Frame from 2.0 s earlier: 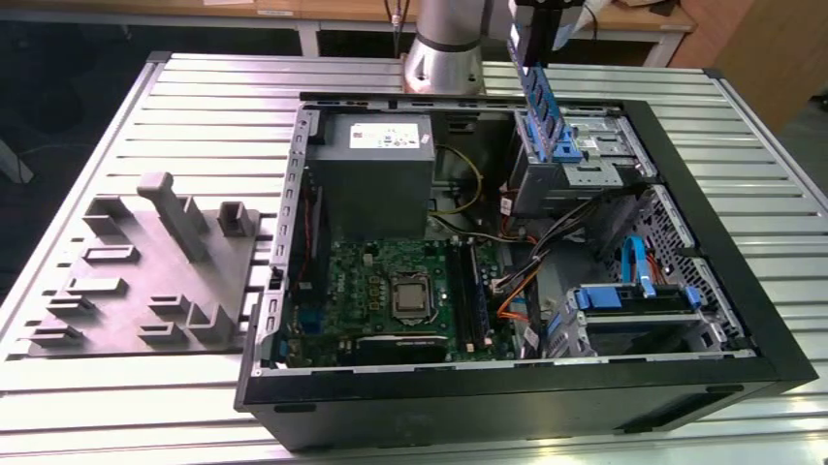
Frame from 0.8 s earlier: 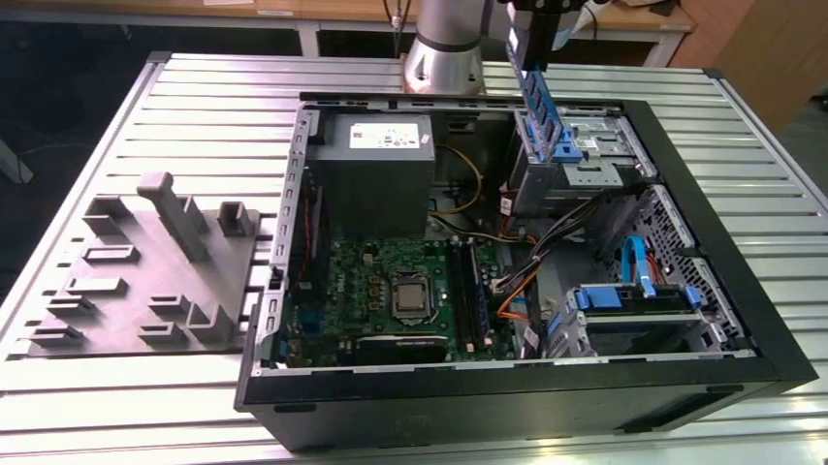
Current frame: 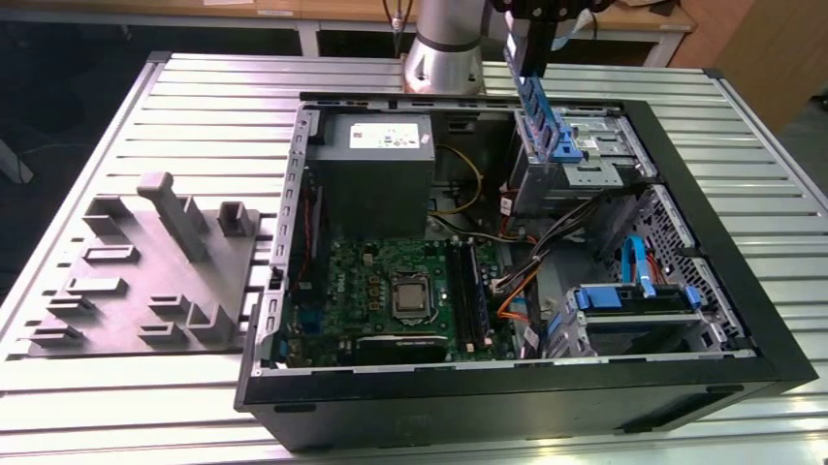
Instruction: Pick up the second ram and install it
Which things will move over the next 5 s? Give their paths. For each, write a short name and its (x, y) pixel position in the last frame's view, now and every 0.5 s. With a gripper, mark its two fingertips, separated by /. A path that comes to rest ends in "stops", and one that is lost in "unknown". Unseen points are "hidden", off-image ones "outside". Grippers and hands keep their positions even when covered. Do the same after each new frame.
blue RAM stick: (532, 102) (530, 108) (528, 114) (526, 120) (524, 127) (522, 132) (520, 138) (519, 143) (516, 150) (515, 156) (513, 163)
gripper: (527, 85)/(525, 85) (525, 91)/(523, 91) (524, 97)/(521, 97) (522, 104)/(520, 104) (520, 109)/(518, 109) (518, 115)/(517, 115) (517, 122)/(515, 122) (515, 128)/(513, 128) (513, 134)/(511, 135) (511, 142)/(509, 142) (509, 149)/(507, 149)

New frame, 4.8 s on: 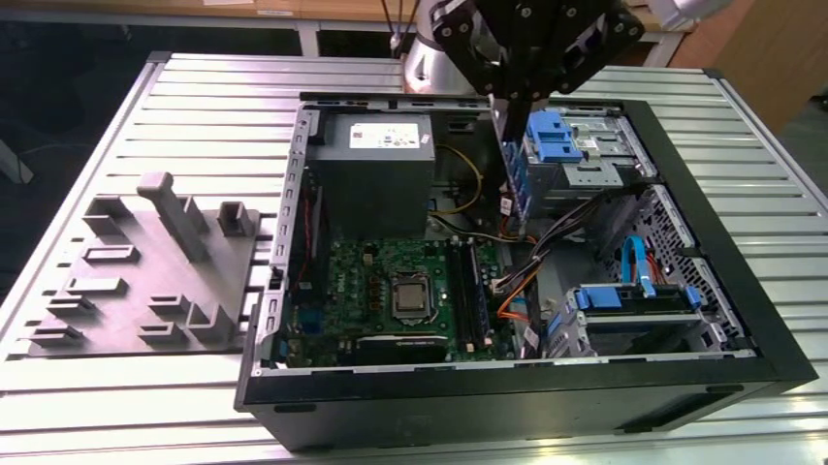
blue RAM stick: (514, 160) (512, 167) (510, 173) (508, 178) (506, 185) (504, 191) (502, 198) (500, 204) (499, 210) (497, 216) (494, 222)
gripper: (510, 146)/(508, 146) (508, 153)/(506, 153) (506, 159)/(505, 159) (505, 164)/(503, 164) (503, 170)/(501, 170) (501, 177)/(500, 177) (499, 184)/(498, 184) (498, 190)/(496, 190) (496, 195)/(495, 195) (494, 201)/(493, 201) (493, 208)/(491, 208)

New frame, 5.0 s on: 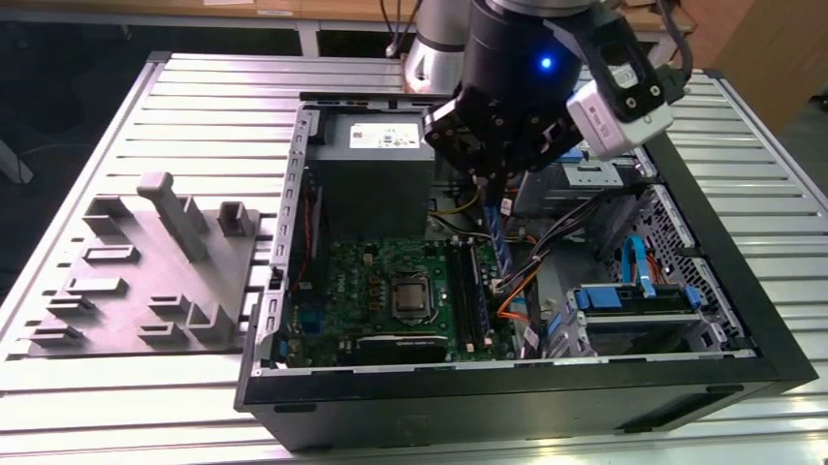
blue RAM stick: (494, 222) (493, 228) (491, 234) (490, 240) (488, 245) (486, 250) (484, 255) (483, 259) (482, 263) stops
gripper: (493, 208)/(491, 208) (491, 214)/(489, 214) (489, 220)/(488, 220) (488, 226)/(486, 226) (486, 231)/(485, 232) (485, 237)/(483, 237) (483, 242)/(482, 242) (482, 247)/(480, 247) (480, 251)/(479, 252) stops

